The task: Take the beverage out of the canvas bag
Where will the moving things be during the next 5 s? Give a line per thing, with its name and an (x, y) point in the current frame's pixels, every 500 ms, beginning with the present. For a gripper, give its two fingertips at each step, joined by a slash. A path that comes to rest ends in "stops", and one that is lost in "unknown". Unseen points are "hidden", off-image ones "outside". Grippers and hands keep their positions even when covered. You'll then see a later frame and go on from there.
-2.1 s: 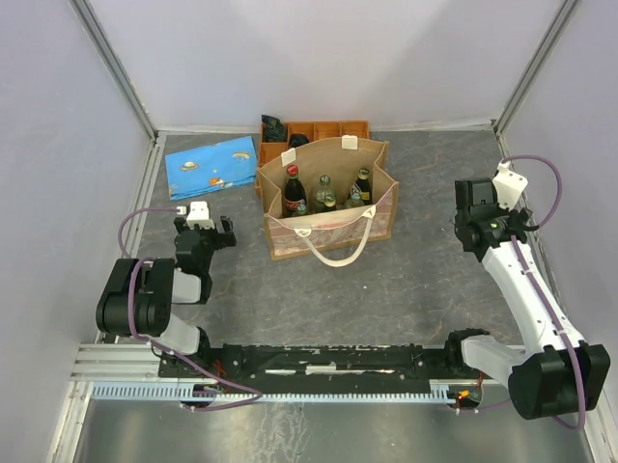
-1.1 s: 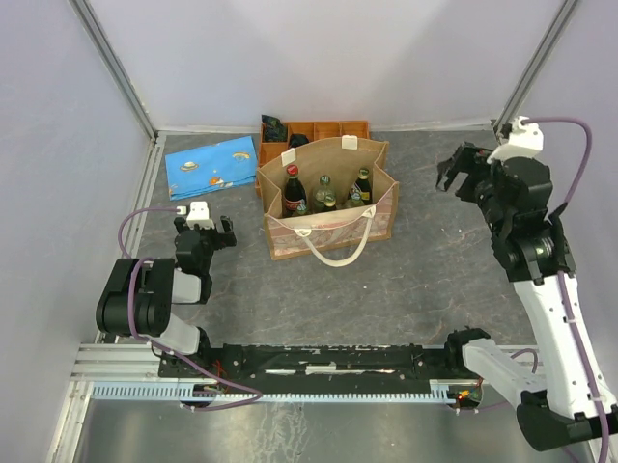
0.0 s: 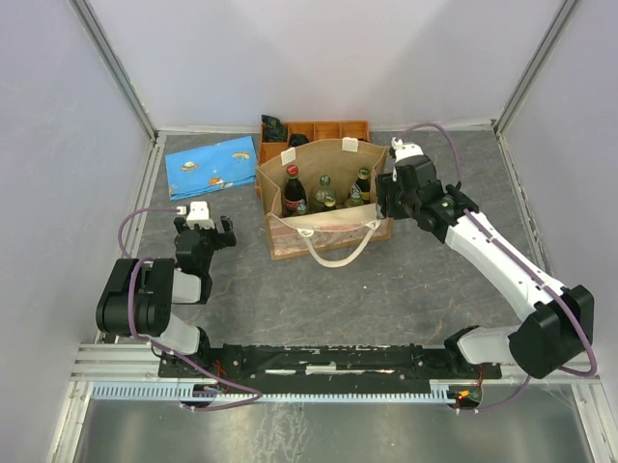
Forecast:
robot's left gripper: (201, 222)/(230, 221) (201, 222)/(230, 221) (201, 222)/(230, 221) (201, 222)/(230, 221) (197, 211)/(227, 209) (198, 167)/(230, 169) (274, 159)/(290, 167) (315, 179)/(330, 189) (324, 180)/(341, 193) (336, 174)/(357, 198) (345, 178)/(363, 204)
robot's right gripper: (379, 206)/(403, 203) (384, 220)/(392, 219) (364, 222)/(385, 219) (366, 229)/(366, 229) (363, 238)/(363, 238) (362, 239)/(362, 239) (360, 239)/(360, 239) (360, 239)/(360, 239) (365, 238)/(365, 238) stops

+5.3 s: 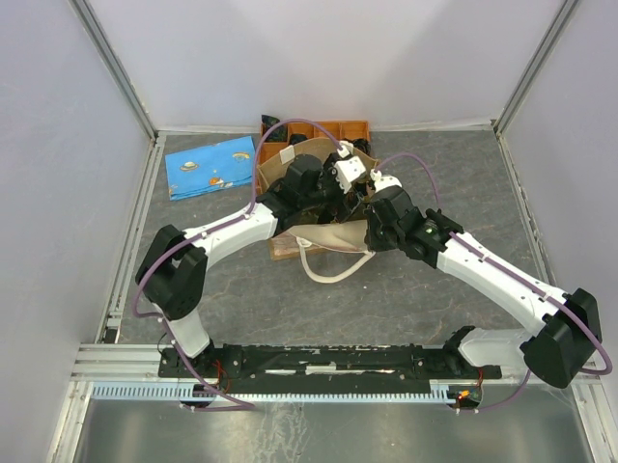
robot's left gripper: (349, 181)/(364, 206) (352, 188)/(363, 209) (358, 197)/(358, 198) (357, 197)/(358, 198) (356, 189)/(364, 204) (359, 191)/(364, 203) (355, 196)/(359, 204) (351, 192)/(361, 211) (347, 187)/(360, 211) (332, 198)/(346, 220) (330, 199)/(342, 214)

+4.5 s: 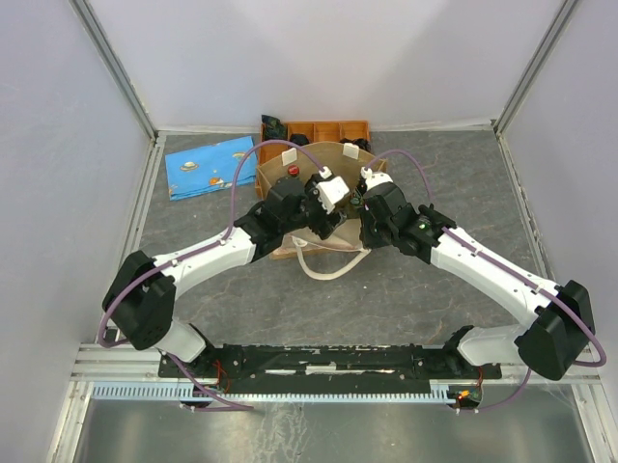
green glass bottle: hidden hidden hidden hidden (314, 168) (272, 136) (233, 191) (233, 220) (237, 212) (241, 213) (242, 215)
robot's left gripper: (331, 198)/(345, 220) (332, 201)/(340, 212) (333, 203)/(339, 211) (331, 194)/(337, 202) (321, 135)/(330, 143) (255, 96)/(267, 103) (201, 151)/(213, 153) (222, 191)/(232, 192) (224, 185)/(234, 185) (228, 187)/(237, 187) (221, 180)/(243, 179)

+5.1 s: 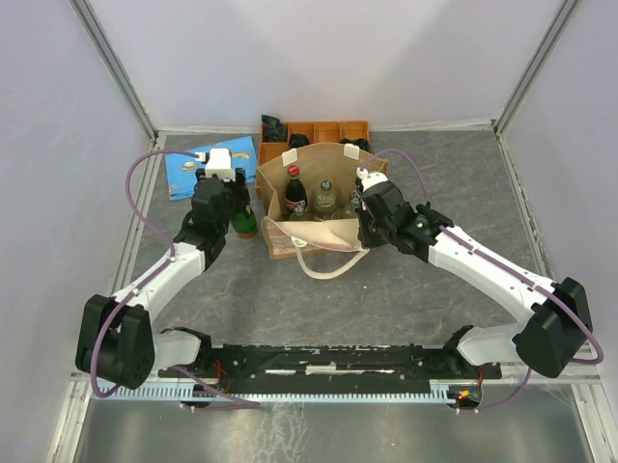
robot's left gripper: (221, 180)/(243, 179) (248, 123)/(274, 132) (327, 167)/(343, 187) (342, 178)/(352, 201) (346, 187)/(356, 217) (355, 184)/(364, 212) (356, 186)/(365, 214) (359, 193)/(368, 223) (356, 188)/(367, 217) (359, 188)/(368, 213) (347, 200)/(360, 227)

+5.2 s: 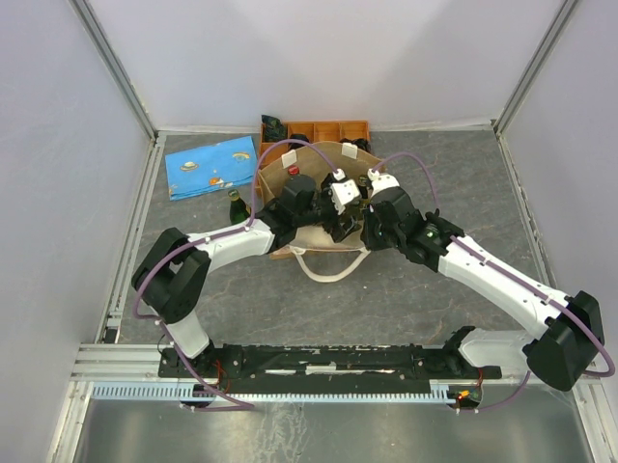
clear glass bottle: (352, 216) (352, 216) (352, 216) (352, 216) (352, 216) (352, 216) (350, 205) (332, 175) (269, 151) (233, 214) (235, 249)
robot's left gripper: (347, 199)/(360, 226) (351, 194)/(364, 218) (357, 204)/(360, 210) (356, 202)/(361, 212) (356, 197)/(365, 214) (360, 202)/(364, 208) (358, 198)/(362, 204) (345, 147)/(351, 155) (272, 116)/(283, 122) (222, 188)/(232, 191) (233, 234)/(242, 236)

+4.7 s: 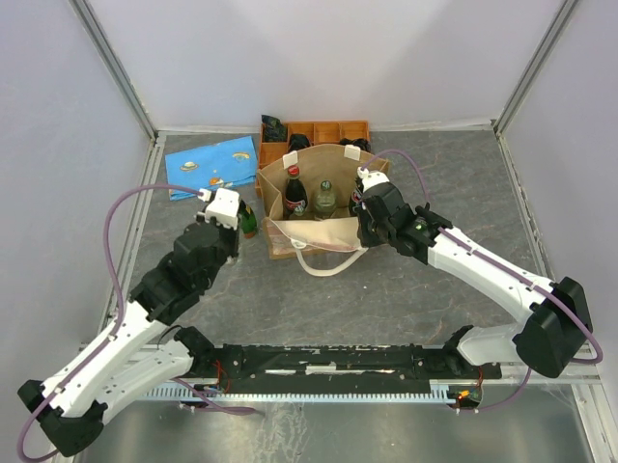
clear glass bottle: (229, 246) (240, 250) (247, 255) stops
green glass bottle: (360, 197) (360, 197) (360, 197) (360, 197) (360, 197) (360, 197) (360, 197) (360, 197) (359, 197) (359, 196) (354, 174)
robot's left gripper: (228, 218)/(237, 221) (237, 231)/(245, 233) (242, 234)/(252, 235) (229, 212)/(263, 215) (291, 142)/(323, 161) (339, 161)/(361, 182) (345, 160)/(367, 183) (350, 163)/(371, 185) (360, 177)/(365, 182) (360, 177)/(365, 183) (352, 143)/(359, 150)

